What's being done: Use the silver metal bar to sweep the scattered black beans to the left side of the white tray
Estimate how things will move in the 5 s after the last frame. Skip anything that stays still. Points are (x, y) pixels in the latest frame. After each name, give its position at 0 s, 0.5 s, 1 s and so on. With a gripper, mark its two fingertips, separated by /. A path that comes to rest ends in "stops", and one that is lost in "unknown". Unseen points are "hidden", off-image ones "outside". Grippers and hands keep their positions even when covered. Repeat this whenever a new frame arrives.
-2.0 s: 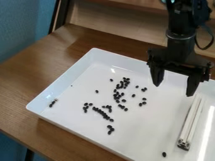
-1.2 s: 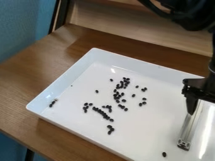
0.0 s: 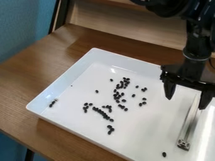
silver metal bar: (191, 121) (191, 121) (191, 121) (191, 121) (188, 119) (177, 113) (154, 97) (127, 87) (105, 84) (130, 79) (133, 86)
black robot gripper: (169, 99)/(201, 110) (168, 101)/(200, 110) (171, 104)/(203, 114) (174, 112)/(205, 122) (174, 116)/(200, 125) (170, 113)/(185, 118) (147, 96)/(161, 100) (120, 89)/(135, 92) (98, 84)/(113, 87) (123, 81)/(138, 82) (126, 87)/(140, 88)

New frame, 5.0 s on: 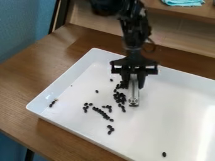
silver metal bar: (133, 86) (119, 84) (86, 78) (85, 78) (125, 81) (160, 101) (193, 133) (154, 130) (120, 114) (103, 108) (86, 102)
black beans: (112, 102) (106, 101) (93, 98) (91, 98) (91, 98) (91, 98) (91, 98) (91, 98) (90, 98) (83, 96) (77, 95)
black robot gripper: (126, 87)/(140, 88) (112, 86)/(126, 87) (79, 79)/(92, 80) (80, 79)/(94, 82) (118, 82)/(134, 84) (152, 100)/(169, 103) (182, 130)/(202, 135) (145, 128)/(161, 134) (115, 111)/(129, 117) (99, 106)/(112, 111) (83, 100)/(96, 106)

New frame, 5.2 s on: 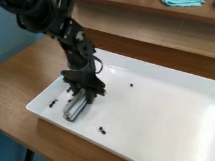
silver metal bar: (80, 100) (72, 93) (82, 84) (109, 103) (98, 108) (80, 104) (66, 92) (95, 80) (127, 78) (131, 84) (104, 79)
black beans: (74, 94) (70, 94) (68, 93) (68, 93) (68, 93) stops
black robot gripper: (76, 98)/(89, 104) (70, 90)/(83, 95) (79, 81)/(94, 87) (103, 101)/(118, 107) (94, 104)/(108, 110) (77, 100)/(90, 106) (63, 87)/(76, 95) (91, 77)/(104, 83) (121, 78)/(135, 83) (124, 85)/(138, 88) (97, 79)/(111, 82)

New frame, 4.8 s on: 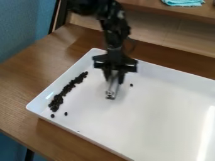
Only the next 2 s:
silver metal bar: (114, 81) (89, 75) (103, 80) (128, 88) (143, 93)
black robot gripper: (107, 81)/(120, 84) (83, 75)/(96, 78) (97, 81)/(110, 83) (121, 89)/(135, 91) (135, 94)/(149, 96)

